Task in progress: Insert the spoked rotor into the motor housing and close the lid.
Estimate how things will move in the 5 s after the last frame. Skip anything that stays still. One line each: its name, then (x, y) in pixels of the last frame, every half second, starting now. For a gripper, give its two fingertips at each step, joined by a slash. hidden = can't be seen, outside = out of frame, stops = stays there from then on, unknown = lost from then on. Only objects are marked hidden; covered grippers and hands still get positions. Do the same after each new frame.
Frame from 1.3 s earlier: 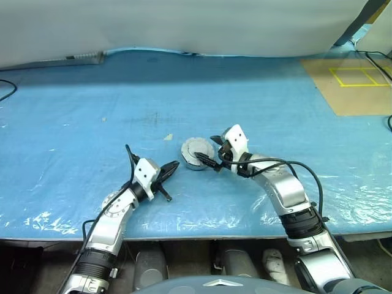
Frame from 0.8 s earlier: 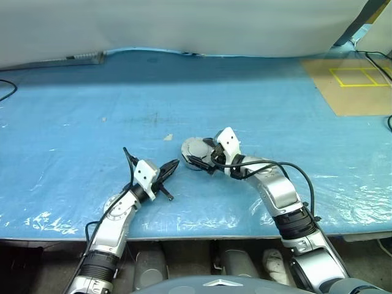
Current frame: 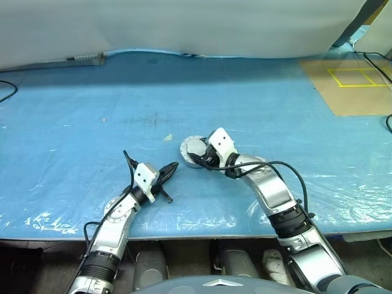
round grey motor housing with lid: (196, 152) (197, 151) (197, 151) (197, 152) (201, 152) (203, 153) (204, 153) (203, 154) (199, 155) (200, 139) (198, 126)
left gripper: (176, 162)/(178, 164) (174, 156)/(176, 157) (181, 147)/(180, 149) (186, 145)/(184, 149) (191, 145)/(188, 149) (194, 144)/(191, 148) (195, 144)/(191, 148) (194, 145)/(191, 149) (195, 141)/(190, 149) (185, 126)/(181, 139) (179, 119)/(177, 134)
right gripper: (188, 153)/(200, 139) (188, 153)/(201, 138) (188, 153)/(201, 138) (188, 153)/(201, 139) (191, 154)/(207, 139) (204, 148)/(221, 142) (206, 144)/(217, 148) (208, 148)/(214, 156) (209, 152)/(212, 160) (210, 138)/(213, 147) (209, 125)/(211, 135)

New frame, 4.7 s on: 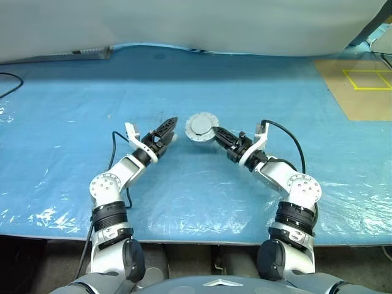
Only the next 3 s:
round grey motor housing with lid: (202, 129) (196, 126) (189, 127) (184, 127) (187, 123) (184, 116) (177, 117)
left gripper: (177, 118)/(174, 132) (180, 119)/(178, 134) (184, 120)/(181, 133) (185, 119)/(182, 132) (190, 115)/(187, 125) (187, 109)/(184, 119) (183, 108)/(180, 119)
right gripper: (213, 127)/(214, 138) (207, 125)/(209, 136) (200, 126)/(203, 137) (201, 128)/(207, 135) (206, 153)/(225, 140) (205, 159)/(224, 143) (200, 163)/(219, 147)

